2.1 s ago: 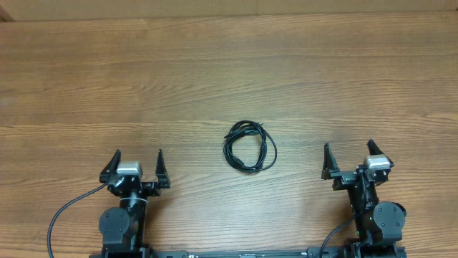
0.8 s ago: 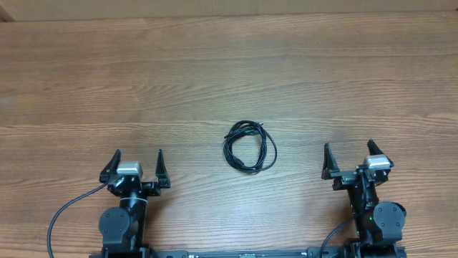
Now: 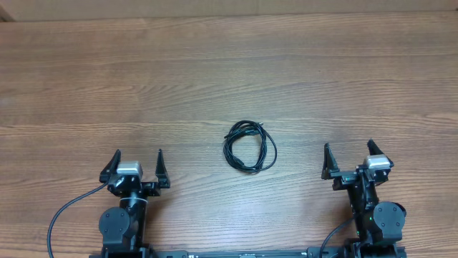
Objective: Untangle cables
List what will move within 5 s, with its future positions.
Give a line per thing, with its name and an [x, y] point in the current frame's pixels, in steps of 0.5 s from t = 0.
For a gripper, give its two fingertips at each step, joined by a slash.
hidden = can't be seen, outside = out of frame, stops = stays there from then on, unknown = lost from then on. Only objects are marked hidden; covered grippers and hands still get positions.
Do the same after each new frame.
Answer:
robot's left gripper: [121, 152]/[159, 151] [121, 152]/[159, 151] [121, 152]/[159, 151] [121, 152]/[159, 151] [124, 151]/[162, 152] [122, 154]/[162, 157] [132, 135]/[171, 143] [150, 117]/[186, 131] [207, 123]/[233, 143] [214, 134]/[239, 152] [214, 144]/[236, 159]

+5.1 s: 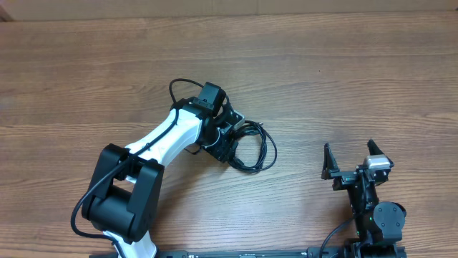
robot's left gripper: [218, 145]/[233, 156] [218, 142]/[236, 156] [218, 142]/[239, 158] [217, 141]/[240, 159] [219, 140]/[243, 157] [220, 140]/[242, 157] [219, 139]/[239, 152] [222, 142]/[222, 143] [220, 144]/[220, 144] [225, 146]/[226, 147] [232, 138]/[232, 138]

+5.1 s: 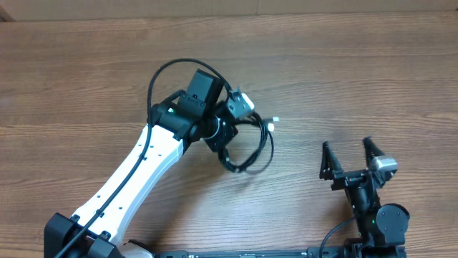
tangled black cable bundle: [245, 141] [246, 128] [248, 118] [258, 122] [261, 126] [262, 131] [267, 135] [274, 138] [275, 136] [267, 130] [254, 121]
robot's left gripper: [230, 129]/[230, 129] [220, 113]/[220, 113] [224, 112]/[224, 112] [236, 115]/[236, 115] [246, 122]/[247, 122] [244, 125]/[244, 125] [254, 145]/[254, 145] [260, 154]/[260, 154] [251, 145]/[251, 146] [232, 128]/[232, 128] [215, 110]/[215, 110]
robot's right gripper: [325, 144]/[362, 138] [312, 147]/[344, 137] [286, 142]/[294, 132] [260, 148]/[270, 143] [262, 144]/[263, 143] [265, 143]/[265, 143] [283, 135]/[283, 135] [291, 135]/[291, 135] [298, 132]/[298, 132] stops

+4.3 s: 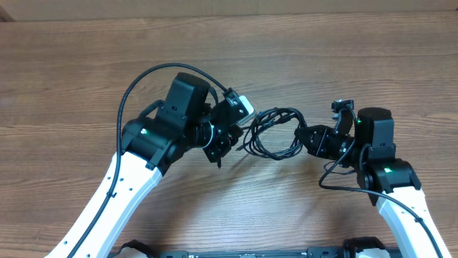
tangled black cable bundle: [273, 133] [259, 125] [246, 116] [235, 111] [238, 115] [241, 120] [249, 123] [260, 124] [264, 127] [259, 134] [247, 142]
robot's left gripper: [239, 133]/[239, 133] [216, 113]/[217, 113] [201, 90]/[201, 90] [214, 93]/[214, 93] [225, 94]/[226, 95] [233, 100]/[233, 100] [242, 106]/[242, 106] [254, 101]/[254, 101] [264, 108]/[264, 107] [259, 111]/[259, 111] [213, 128]/[213, 128]
robot's right gripper: [299, 132]/[299, 132] [296, 132]/[296, 132] [292, 126]/[315, 131] [282, 131]/[300, 131] [256, 149]/[272, 135] [255, 147]/[271, 132] [255, 147]/[271, 132] [255, 147]/[271, 131] [262, 137]/[264, 135] [264, 135]/[264, 135] [265, 132]/[265, 132]

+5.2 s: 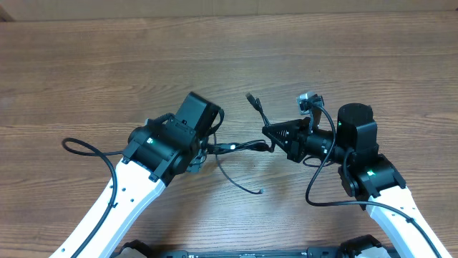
tangled black cable bundle: [242, 146] [259, 137] [265, 134] [262, 132] [261, 130] [262, 128] [262, 128] [267, 130] [270, 132] [272, 135] [267, 137]
robot's left gripper: [193, 143]/[193, 142] [164, 169]/[181, 132] [177, 143]/[208, 119] [203, 118]/[235, 106] [220, 153]/[237, 116] [237, 145]/[239, 106] [240, 135]/[239, 95] [253, 146]/[258, 104] [261, 142]/[267, 115] [265, 129]/[266, 125] [231, 121]/[231, 117]
robot's right gripper: [265, 129]/[265, 129] [266, 125]/[266, 125] [264, 117]/[264, 117] [261, 108]/[261, 108] stops

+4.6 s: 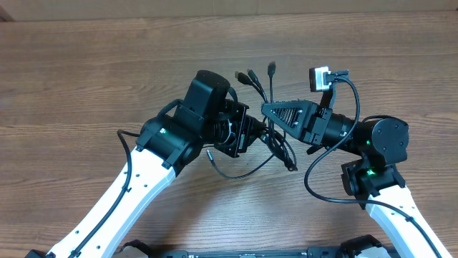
tangled black cable bundle: [273, 136] [265, 137] [258, 138] [261, 134] [267, 132] [271, 134] [275, 138] [279, 141] stops
robot's left gripper: [262, 130]/[263, 126] [228, 119]/[229, 116] [228, 119]/[228, 115] [222, 130]/[228, 110] [212, 141]/[223, 102] [219, 131]/[227, 93] [247, 133]/[259, 97] [265, 148]/[282, 112] [272, 140]/[280, 124] [268, 137]/[276, 120] [268, 135]/[275, 119]

